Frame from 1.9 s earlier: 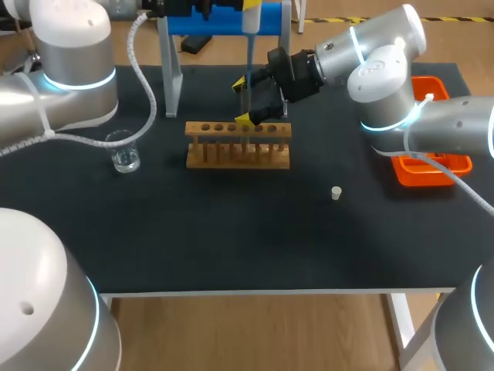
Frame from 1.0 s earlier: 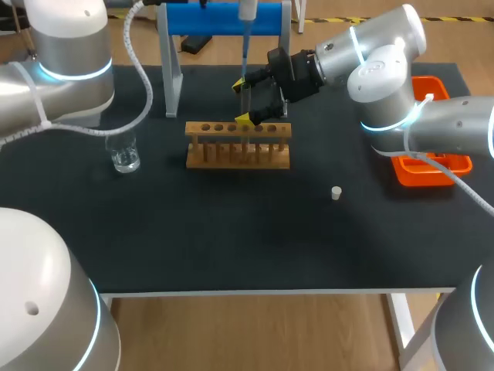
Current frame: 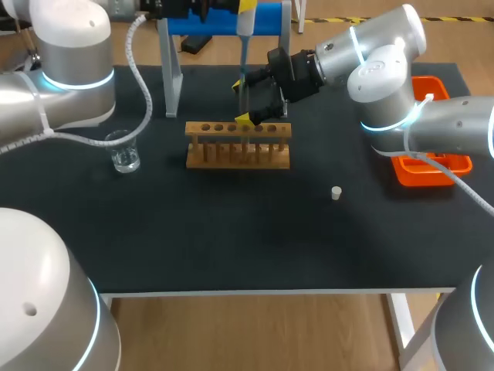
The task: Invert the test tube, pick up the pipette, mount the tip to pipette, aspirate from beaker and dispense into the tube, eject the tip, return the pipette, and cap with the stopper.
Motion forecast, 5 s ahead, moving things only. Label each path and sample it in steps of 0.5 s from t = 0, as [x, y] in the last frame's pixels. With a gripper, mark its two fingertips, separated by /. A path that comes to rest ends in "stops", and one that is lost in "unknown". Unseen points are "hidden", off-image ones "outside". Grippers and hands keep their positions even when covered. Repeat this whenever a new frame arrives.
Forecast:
white and blue pipette: [246, 11] [249, 8] [254, 11] [254, 14] [251, 15] [248, 17] [247, 19] [248, 21] [248, 24] stops
translucent blue pipette tip: [242, 83] [244, 78] [249, 82] [249, 86] [247, 87] [245, 89] [244, 91] [246, 93] [245, 95] stops
robot's left gripper: outside outside outside outside/[262, 3] outside/[262, 3] outside/[258, 7] [255, 3]/[258, 11] [256, 6]/[259, 14] [255, 10]/[258, 17] [255, 12]/[258, 20] [254, 14]/[257, 22]

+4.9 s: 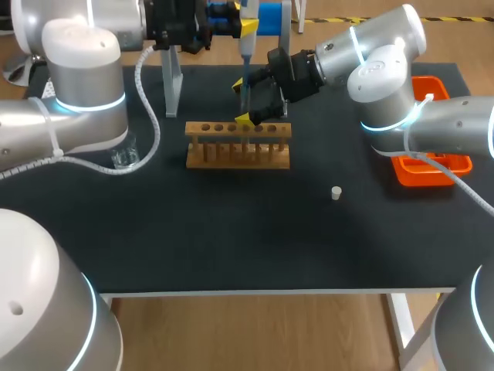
robot's right gripper: [234, 121]/[231, 92] [234, 121]/[231, 92] [234, 121]/[231, 92] [234, 121]/[231, 92] [240, 120]/[237, 92] [258, 116]/[256, 86] [284, 96]/[286, 63] [302, 70]/[305, 34] [309, 28]/outside outside outside

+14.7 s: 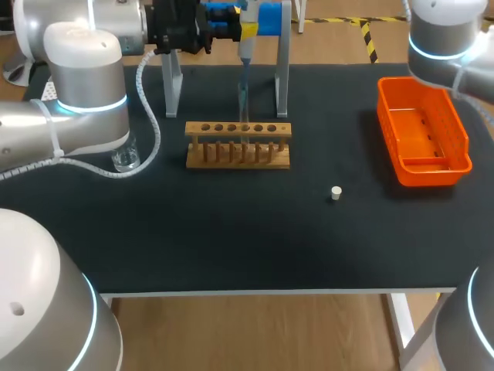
robot's right gripper: outside [286, 7]/outside [299, 60]/[294, 35] [295, 69]/[292, 45] [292, 83]/[288, 58] [284, 105]/[276, 77] [270, 111]/[260, 85] [260, 114]/[251, 88] [251, 122]/[242, 95] [247, 124]/[242, 96] [242, 123]/[238, 94]

